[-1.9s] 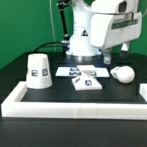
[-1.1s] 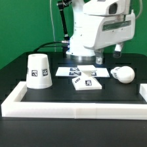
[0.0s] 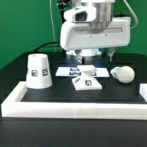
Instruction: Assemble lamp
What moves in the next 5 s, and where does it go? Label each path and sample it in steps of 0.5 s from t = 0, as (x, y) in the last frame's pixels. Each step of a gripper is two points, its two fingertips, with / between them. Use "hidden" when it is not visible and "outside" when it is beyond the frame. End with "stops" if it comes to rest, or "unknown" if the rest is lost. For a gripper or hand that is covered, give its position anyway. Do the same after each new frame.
white square lamp base: (87, 79) (87, 79) (87, 79) (87, 79) (87, 79) (88, 79) (88, 79) (98, 83) (107, 87) (111, 88) (117, 92)
gripper: (83, 63)/(105, 61) (74, 64)/(95, 62) (73, 65)/(94, 64) (76, 68)/(97, 67) (77, 73)/(97, 71) (80, 72)/(96, 71) (80, 72)/(96, 71) (90, 76)/(107, 75) (101, 80)/(119, 79) (101, 80)/(119, 80) (109, 85)/(128, 84)

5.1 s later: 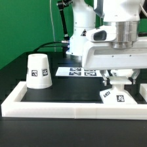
white square lamp base: (119, 93) (130, 97) (131, 98) (132, 98) stops
gripper: (111, 86)/(131, 85) (122, 90)/(142, 89) (124, 90)/(145, 89) (119, 85)/(145, 83) (120, 71)/(145, 70) (123, 72)/(146, 71) (128, 72)/outside (127, 73)/(146, 70) (125, 73)/(142, 70) (122, 73)/(140, 70) (121, 74)/(138, 70)

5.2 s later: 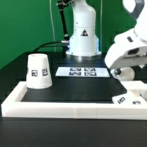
white lamp bulb: (123, 74) (123, 74) (123, 74) (123, 74) (122, 65) (120, 56) (118, 53) (115, 49) (118, 48) (122, 47) (126, 46)
gripper: (119, 74)/(136, 71) (117, 76)/(134, 73) (115, 78)/(132, 75) (116, 78)/(130, 75) (116, 67)/(131, 64) (114, 58)/(130, 55) (110, 56)/(127, 53) (106, 51)/(124, 49) (105, 49)/(123, 48) (104, 48)/(124, 48) (113, 45)/(135, 44)

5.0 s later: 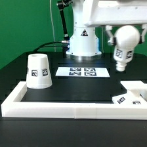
white lamp bulb: (126, 46) (126, 48) (130, 50) (135, 52) (139, 56) (140, 60) (140, 64) (139, 66) (137, 66) (136, 66) (135, 66)
gripper: (113, 45)/(135, 44) (116, 47)/(137, 46) (125, 48)/(146, 48) (124, 50)/(146, 49) (128, 54)/outside (130, 58)/outside (130, 62)/outside (131, 64)/outside (128, 62)/outside (127, 56)/outside (122, 58)/(146, 57)

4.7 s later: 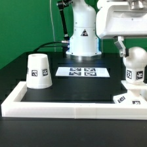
white lamp bulb: (136, 66) (135, 66) (135, 66) (134, 67) (133, 67) (135, 67) (136, 67) (138, 67) stops
gripper: (127, 56)/outside (122, 60)/(146, 59) (125, 62)/outside (121, 63)/(146, 59) (123, 63)/(144, 60) (124, 62)/outside (125, 62)/outside (126, 61)/outside (131, 61)/(144, 65) (132, 60)/(146, 66) (130, 61)/outside

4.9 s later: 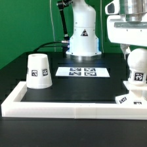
white lamp bulb: (139, 68) (139, 68) (139, 68) (139, 68) (138, 68) (137, 68) (137, 68) (138, 68) (138, 68) (136, 68) (136, 68)
gripper: (131, 61)/outside (127, 62)/outside (126, 64)/outside (129, 65)/outside (129, 67)/(146, 63) (134, 67)/(141, 63) (134, 67)/(138, 63) (131, 67)/(141, 63) (127, 65)/(146, 64) (124, 64)/outside (123, 63)/outside

